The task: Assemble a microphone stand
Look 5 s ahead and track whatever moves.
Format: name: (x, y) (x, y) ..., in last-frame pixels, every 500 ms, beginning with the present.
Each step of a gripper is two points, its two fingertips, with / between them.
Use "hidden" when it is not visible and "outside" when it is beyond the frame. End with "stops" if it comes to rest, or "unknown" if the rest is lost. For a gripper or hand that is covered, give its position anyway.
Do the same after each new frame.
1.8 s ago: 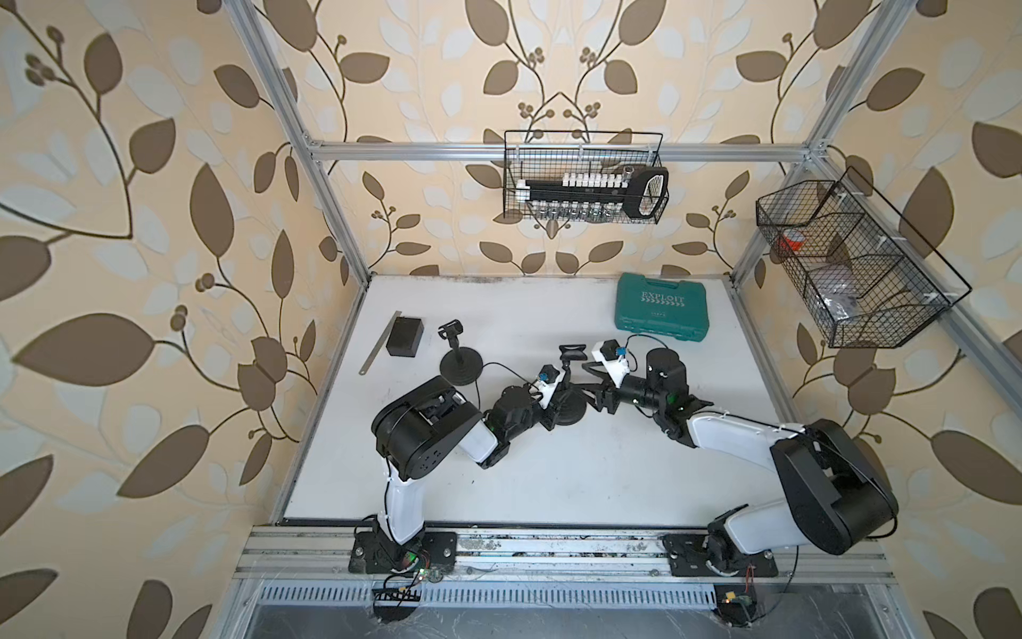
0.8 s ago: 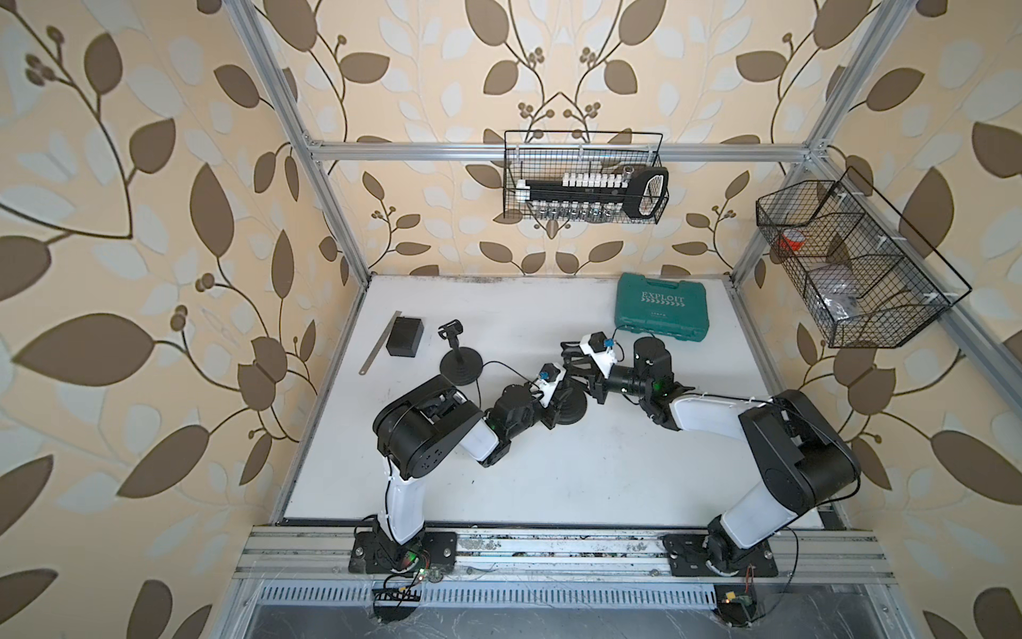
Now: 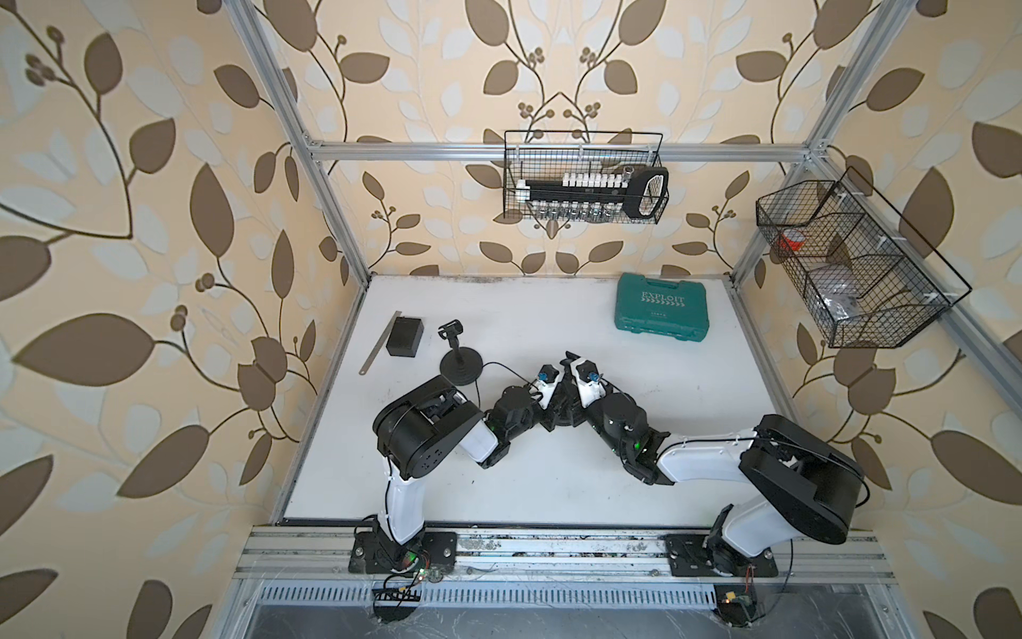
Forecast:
round black stand base: (569, 406) (570, 407) (570, 407) (570, 406) (575, 399) (581, 391) (569, 394) (555, 397) (545, 392) (538, 390) (535, 390)
black pole with microphone clip: (570, 372) (573, 372) (573, 372) (570, 369) (582, 357) (594, 343) (584, 342) (574, 341) (565, 339) (556, 339) (554, 339)
robot's left gripper: (564, 388)/(572, 394) (568, 390)/(572, 394) (568, 389)/(573, 393) (569, 390)/(573, 393) (561, 387)/(574, 398) (513, 367)/(531, 366) (524, 393)/(536, 378) (531, 392)/(540, 376) (533, 393)/(539, 379) (529, 391)/(533, 383) (524, 388)/(526, 383)
robot's right gripper: (561, 380)/(569, 375) (568, 392)/(585, 378) (576, 392)/(588, 374) (564, 380)/(571, 367) (564, 372)/(569, 365) (587, 352)/(592, 347) (586, 346)/(590, 340) (568, 352)/(571, 345) (555, 350)/(559, 343) (546, 352)/(550, 345) (541, 351)/(549, 345)

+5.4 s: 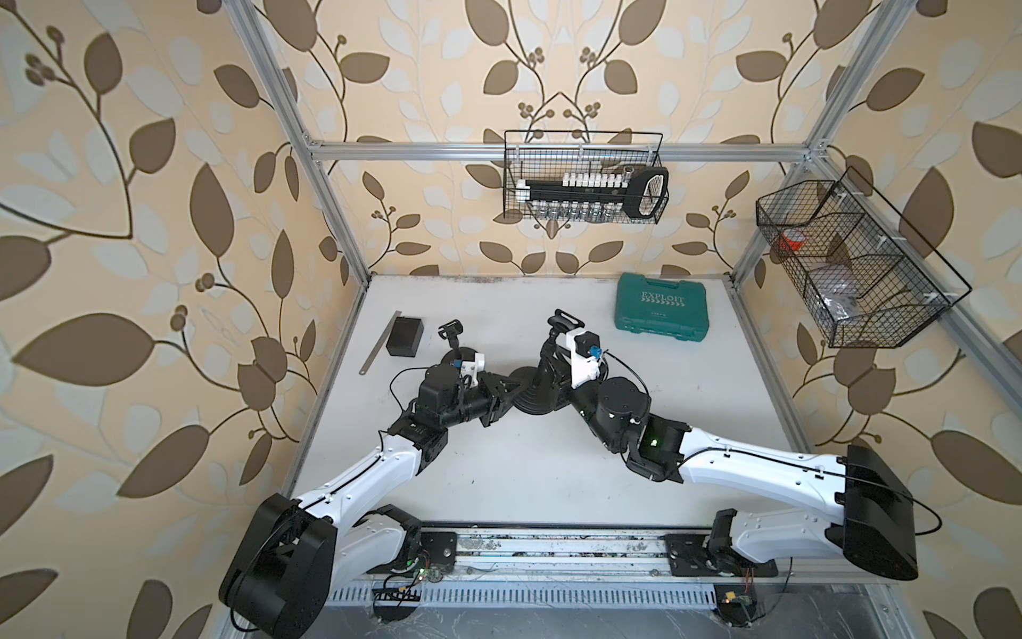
robot's right gripper: (544, 352)/(553, 348) (568, 359)/(585, 341) (556, 383)/(563, 367) (545, 370)/(547, 361) (538, 364)/(541, 361) (530, 373)/(549, 364) (559, 367)/(567, 354) (550, 363)/(552, 351) (546, 358)/(547, 354) (546, 356)/(551, 354) (577, 351)/(590, 335)

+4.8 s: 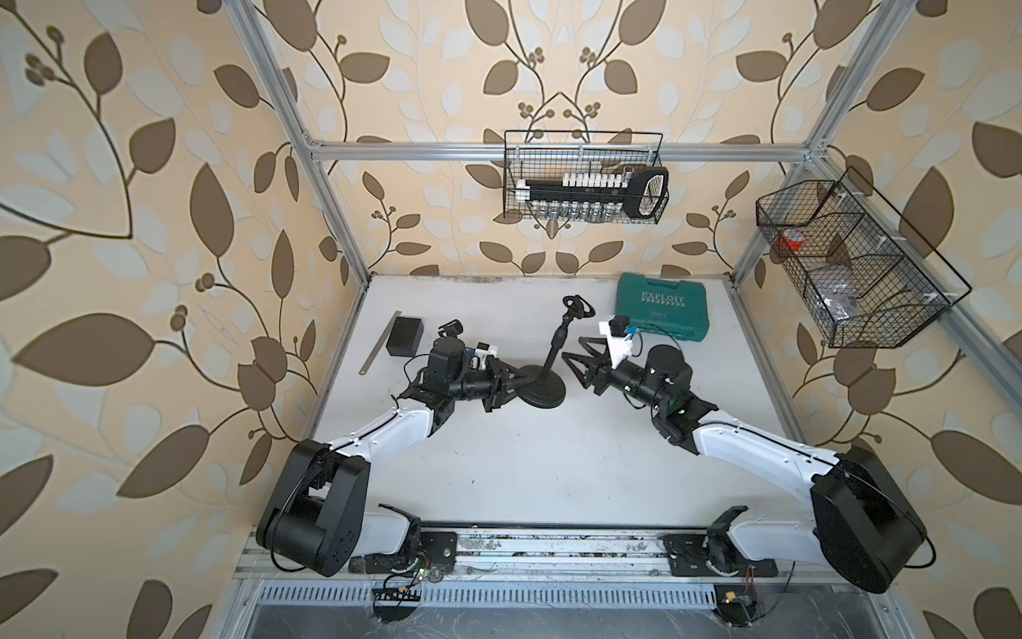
robot's right gripper: (562, 355)/(578, 341) (568, 353)/(573, 333) (560, 358)/(561, 337) (556, 352)/(556, 345) (557, 353)/(561, 347) (554, 350)/(571, 341) (573, 371)/(584, 356) (556, 383)/(561, 368) (546, 375)/(548, 366) (543, 370)/(545, 366) (541, 370)/(557, 362)

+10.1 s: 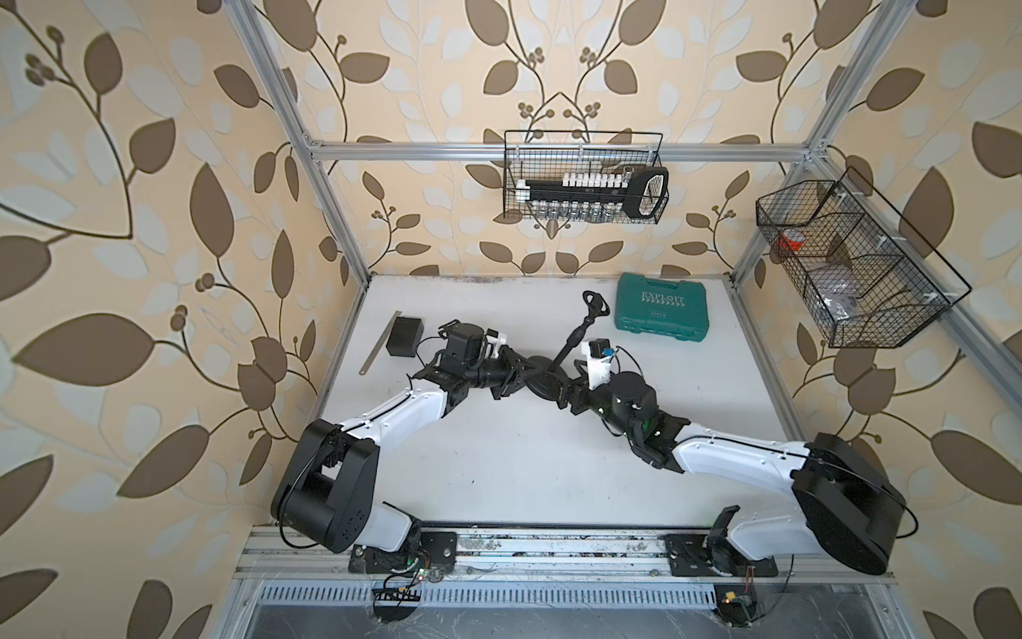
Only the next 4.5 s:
round black stand base: (546, 379) (557, 382) (569, 387) (578, 391) stops
black pole with microphone clip: (580, 329) (585, 337) (591, 346) (594, 354) (586, 361) stops
robot's left gripper: (539, 374)/(542, 369) (560, 374)/(564, 370) (573, 374)/(582, 366) (554, 394)/(580, 374) (509, 408)/(542, 396) (455, 393)/(495, 393) (414, 380)/(454, 377) stops
robot's right gripper: (546, 374)/(573, 364) (601, 396)/(633, 389) (635, 390)/(669, 393) (637, 398)/(672, 402) (654, 378)/(694, 384) (676, 372)/(717, 377) (663, 371)/(700, 373) (659, 366)/(696, 366) (656, 366)/(694, 365) unknown

